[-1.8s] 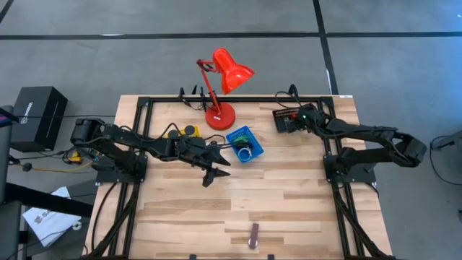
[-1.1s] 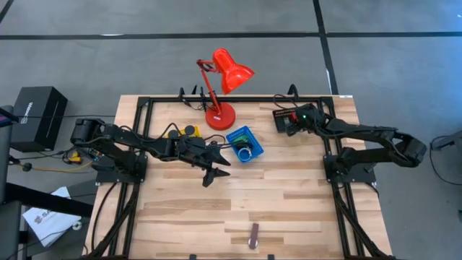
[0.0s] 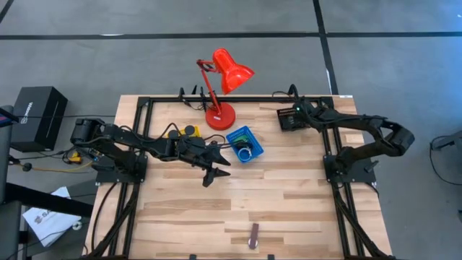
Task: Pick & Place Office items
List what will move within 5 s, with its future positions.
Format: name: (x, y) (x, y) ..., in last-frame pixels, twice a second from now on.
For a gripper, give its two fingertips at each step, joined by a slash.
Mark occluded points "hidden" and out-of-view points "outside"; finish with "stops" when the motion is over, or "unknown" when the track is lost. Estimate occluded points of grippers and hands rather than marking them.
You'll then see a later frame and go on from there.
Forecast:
robot's left gripper: (231, 166)/(230, 175) (230, 166)/(230, 175) (230, 166)/(230, 175) (230, 166)/(230, 175) (231, 166)/(230, 175) (231, 166)/(230, 175) (231, 166)/(230, 175) (233, 164)/(232, 173) (238, 149)/(238, 158) stops
robot's right gripper: (301, 117)/(301, 117) (305, 115)/(305, 115) (305, 119)/(305, 119) (299, 117)/(299, 117) (299, 118)/(299, 118) (296, 116)/(296, 116) (287, 116)/(287, 116) (281, 156)/(281, 156) (280, 172)/(280, 172) (276, 175)/(276, 175) (276, 175)/(276, 175)

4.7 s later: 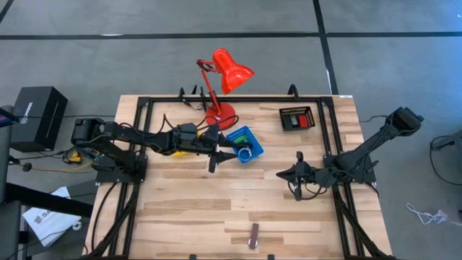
wristwatch with mauve strap: (253, 236) (253, 236) (253, 236) (253, 236) (253, 236) (253, 236) (253, 236) (253, 236) (253, 236) (252, 234) (251, 212)
robot's left gripper: (238, 146)/(238, 155) (239, 146)/(238, 155) (239, 146)/(238, 155) (239, 146)/(238, 155) (239, 146)/(239, 155) (239, 146)/(239, 155) (239, 147)/(239, 157) (239, 157)/(238, 166) stops
robot's right gripper: (276, 175)/(276, 175) (276, 175)/(276, 175) (275, 172)/(275, 171) (273, 179)/(273, 171) (266, 190)/(265, 179) (264, 213)/(260, 202) (257, 237)/(250, 227) (259, 243)/(252, 235) (258, 238)/(251, 230) (258, 235)/(252, 229) (255, 233)/(254, 231)

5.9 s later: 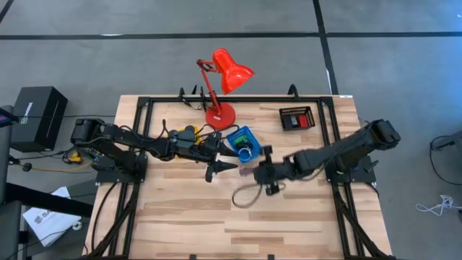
wristwatch with mauve strap: (250, 171) (247, 152) (246, 150) (245, 150) hidden hidden hidden hidden (245, 148) stops
robot's left gripper: (240, 156)/(238, 166) (240, 156)/(238, 166) (240, 156)/(238, 166) (240, 156)/(238, 166) (240, 156)/(238, 166) (240, 156)/(238, 166) (239, 157)/(238, 166) (240, 156)/(238, 166) (240, 156)/(238, 166) (239, 163)/(237, 171) (239, 167)/(237, 173)
robot's right gripper: (255, 171)/(255, 170) (255, 147)/(255, 147) (251, 152)/(250, 150) (251, 151)/(249, 145) (248, 149)/(247, 144) (250, 145)/(250, 144) (251, 151)/(251, 151) (247, 146)/(247, 146) (251, 150)/(251, 150) (268, 158)/(268, 158) (272, 163)/(272, 163)

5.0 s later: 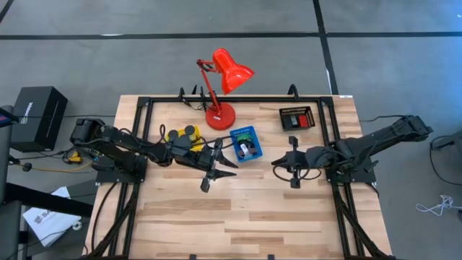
robot's left gripper: (239, 167)/(237, 173) (239, 167)/(237, 173) (239, 163)/(239, 167) (217, 152)/(217, 152) (184, 137)/(184, 137) (180, 138)/(180, 138) (179, 140)/(179, 140) (171, 140)/(171, 140) (172, 141)/(172, 141) (177, 144)/(177, 144) (179, 145)/(179, 145)
robot's right gripper: (272, 163)/(272, 163) (270, 164)/(270, 164) (273, 165)/(273, 165) (280, 160)/(280, 160) (290, 155)/(290, 155) (298, 152)/(298, 152) (306, 150)/(306, 150) (303, 152)/(303, 152) (303, 152)/(303, 152) (297, 156)/(297, 156) (294, 158)/(294, 158)

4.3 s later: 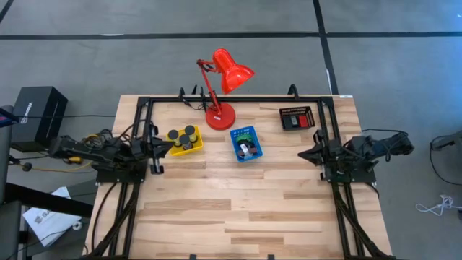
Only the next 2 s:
robot's left gripper: (175, 143)/(175, 143) (179, 145)/(179, 145) (179, 145)/(179, 145) (182, 147)/(182, 147) (185, 149)/(185, 149)

